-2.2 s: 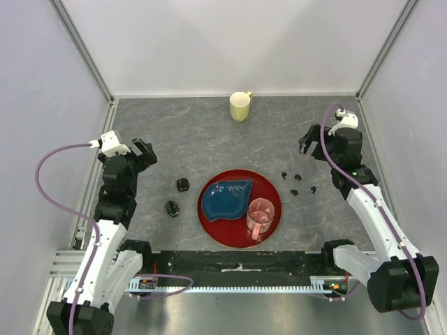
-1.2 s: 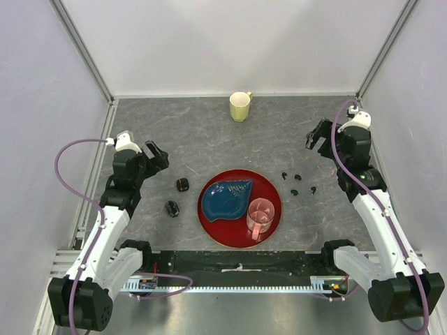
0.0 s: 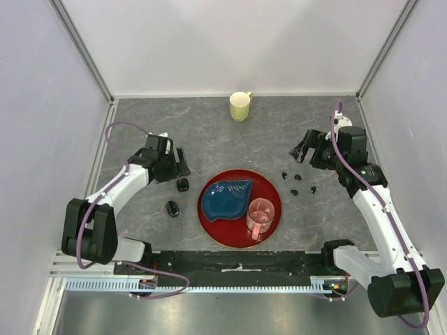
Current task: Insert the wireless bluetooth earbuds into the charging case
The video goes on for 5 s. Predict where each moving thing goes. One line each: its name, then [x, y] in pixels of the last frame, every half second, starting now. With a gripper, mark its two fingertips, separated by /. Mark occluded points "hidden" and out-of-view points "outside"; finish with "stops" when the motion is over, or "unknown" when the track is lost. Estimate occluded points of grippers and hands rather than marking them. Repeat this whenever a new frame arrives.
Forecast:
robot's left gripper: [171, 179]/[189, 173] [174, 184]/[191, 180] [177, 185]/[192, 182] [176, 186]/[190, 183] [177, 186]/[188, 184] [178, 186]/[188, 184] [178, 186]/[189, 184] [176, 187]/[190, 184] [177, 188]/[188, 186] [178, 188]/[188, 186] [182, 172]/[192, 171]
robot's right gripper: [292, 152]/[312, 157] [291, 155]/[312, 159] [292, 158]/[313, 162] [293, 158]/[314, 162] [293, 159]/[315, 163] [293, 160]/[315, 164] [293, 160]/[315, 165] [293, 160]/[315, 165] [293, 160]/[315, 165] [293, 162]/[314, 166] [289, 164]/[310, 169]

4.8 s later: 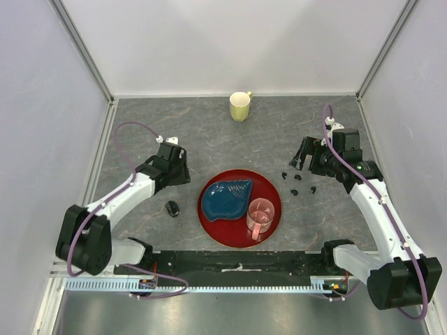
black earbud charging case: hidden [193, 166] [207, 165] [220, 168] [235, 175] [243, 177] [246, 177] [247, 177] [248, 177] [248, 176] [244, 169]
robot's left gripper: [178, 180]/[189, 178] [188, 168]/[199, 169] [204, 166]/[213, 172] [218, 166]/[226, 176] [234, 170]/[240, 182] [239, 171]/[245, 183] [242, 174]/[248, 186] [242, 173]/[249, 185] [243, 173]/[249, 185] [242, 172]/[249, 184] [234, 161]/[247, 183]
robot's right gripper: [291, 163]/[312, 167] [286, 165]/[305, 170] [276, 168]/[292, 172] [272, 164]/[285, 168] [260, 163]/[272, 164] [246, 173]/[257, 173] [243, 174]/[251, 173] [243, 175]/[248, 174] [243, 175]/[247, 175] [243, 174]/[247, 174] [242, 167]/[246, 167]

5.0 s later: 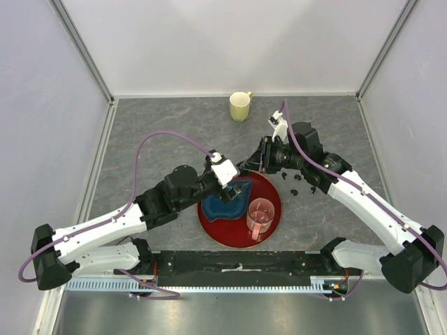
black earbud charging case: [244, 168] [249, 156] [252, 153] [253, 155] stops
robot's left gripper: [232, 161]/[246, 183] [207, 159]/[227, 181] [210, 144]/[229, 165] [214, 142]/[224, 167] [220, 138]/[226, 148] [234, 153]/[234, 149] [254, 159]/[256, 158] stops
robot's right gripper: [242, 166]/[246, 166] [252, 150]/[255, 151] [253, 150]/[254, 150] [254, 152]/[255, 153] [256, 156]/[257, 156] [259, 156]/[260, 156] [256, 152]/[257, 152] stops

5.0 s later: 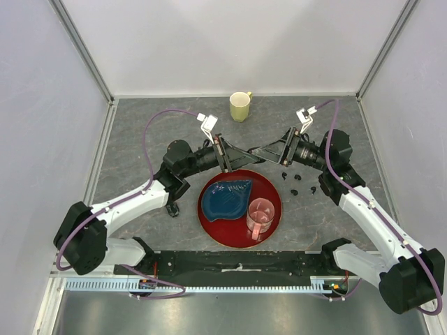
black earbud charging case: [256, 155] [250, 155] [243, 155] stops
robot's left gripper: [256, 157]/[257, 158] [244, 157]/[247, 160] [240, 155]/[243, 159] [240, 155]/[243, 160] [242, 157]/[245, 161] [243, 157]/[246, 162] [243, 157]/[246, 161] [243, 154]/[248, 161] [246, 155]/[250, 163] [249, 154]/[253, 163] [251, 156]/[254, 162]
robot's right gripper: [253, 152]/[258, 153] [254, 144]/[258, 152] [251, 147]/[253, 159] [245, 151]/[247, 162] stops

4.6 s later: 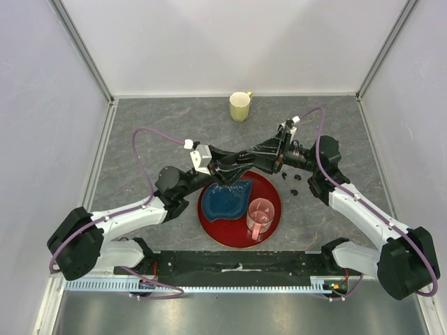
black earbud charging case: [245, 158] [245, 158] [244, 159] [238, 162] [236, 166] [239, 169] [241, 171] [238, 169] [229, 172] [221, 177] [219, 179]
robot's left gripper: [250, 155]/[254, 164] [252, 156]/[254, 162] [252, 156]/[255, 162] [242, 160]/[245, 165] [242, 164]/[244, 170] [245, 168]/[247, 175] [248, 176]/[250, 182] [246, 172]/[247, 179] [237, 174]/[239, 181] [228, 179]/[230, 186] [227, 180]/[229, 187]
robot's right gripper: [247, 150]/[245, 159] [247, 151]/[245, 160] [247, 151]/[245, 165] [248, 149]/[254, 156] [247, 162]/[257, 159] [244, 168]/[255, 164] [244, 163]/[256, 160] [243, 149]/[255, 146] [293, 127]/[312, 135] [316, 170]/[329, 178] [314, 181]/[324, 188]

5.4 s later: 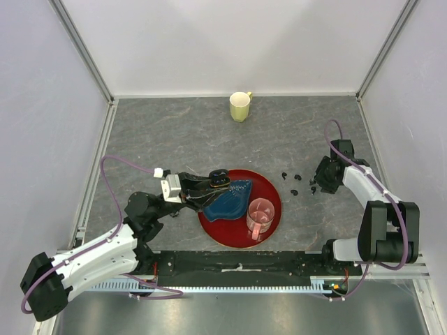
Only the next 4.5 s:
robot's right gripper: [312, 184]/[322, 190] [311, 183]/[322, 189] [311, 186]/[321, 191] [311, 187]/[320, 191] [311, 188]/[318, 190] [311, 187]/[317, 189] [311, 187]/[316, 189] [311, 187]/[315, 189] [301, 174]/[305, 175] [303, 155]/[307, 156]

